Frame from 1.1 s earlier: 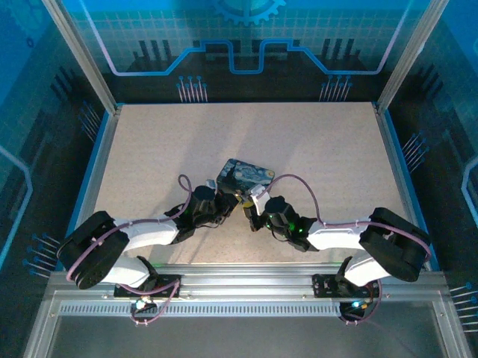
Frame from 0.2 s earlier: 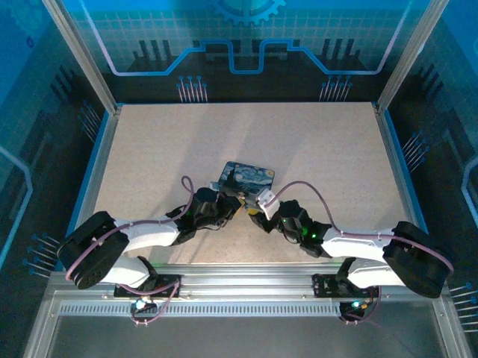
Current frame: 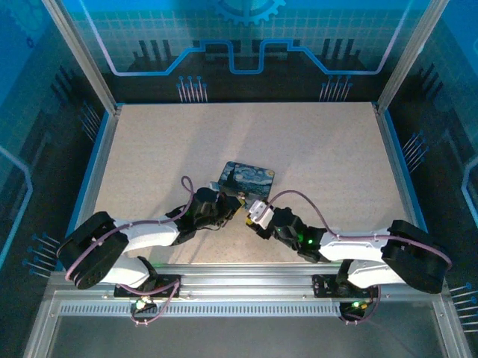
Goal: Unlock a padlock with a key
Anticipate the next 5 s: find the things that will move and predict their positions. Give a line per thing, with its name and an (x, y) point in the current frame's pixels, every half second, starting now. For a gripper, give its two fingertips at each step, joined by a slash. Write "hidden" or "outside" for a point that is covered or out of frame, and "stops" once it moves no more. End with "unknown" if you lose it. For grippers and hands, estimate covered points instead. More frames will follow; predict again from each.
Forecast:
small blue padlock: (243, 201) (243, 201) (243, 201) (242, 202) (243, 201) (244, 200) (245, 201) (250, 204) (255, 209) (251, 211) (251, 208)
small silver key: (246, 207) (246, 207) (246, 207) hidden hidden (248, 205) (249, 206) (255, 210) (256, 216) (249, 218) (247, 215)
robot's left gripper: (241, 201)/(242, 200) (241, 200)/(242, 200) (241, 200)/(242, 200) (241, 201)/(241, 201) (241, 201)/(241, 200) (243, 198)/(244, 197) (243, 200)/(245, 198) (237, 203)/(242, 197) (208, 200)/(219, 189) (213, 187)/(228, 179) (224, 190)/(233, 186)
robot's right gripper: (249, 215)/(257, 205) (246, 215)/(253, 204) (246, 211)/(250, 205) (246, 208)/(247, 206) (247, 207)/(248, 206) (248, 204)/(249, 203) (249, 206)/(250, 206) (256, 211)/(257, 211) (256, 216)/(259, 217) (258, 207)/(268, 208) (256, 196)/(265, 196)

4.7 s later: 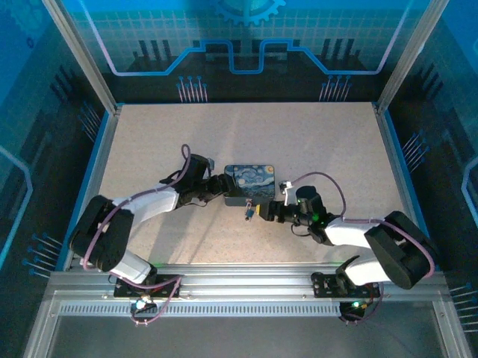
small blue padlock: (249, 211) (252, 206) (252, 206) (251, 205) (251, 204) (253, 205) (259, 201) (269, 209) (274, 217) (276, 223) (276, 223)
small silver key: (247, 219) (247, 213) (247, 212) (247, 211) (246, 210) (247, 210) (254, 207) (264, 216) (269, 225) (273, 231) (273, 231)
robot's left gripper: (220, 189)/(233, 183) (225, 192)/(234, 188) (226, 193)/(235, 189) (226, 193)/(235, 189) (226, 192)/(235, 188) (226, 192)/(235, 188) (224, 194)/(235, 189) (200, 190)/(218, 183) (188, 196)/(208, 188) (176, 194)/(198, 185) (142, 185)/(168, 175)
robot's right gripper: (258, 206)/(268, 206) (256, 193)/(265, 193) (258, 203)/(264, 203) (254, 202)/(258, 202) (254, 200)/(255, 200) (257, 200)/(257, 200) (264, 197)/(264, 197) (273, 203)/(273, 203) (279, 221)/(280, 221) (286, 205)/(294, 206) (318, 179)/(344, 181)

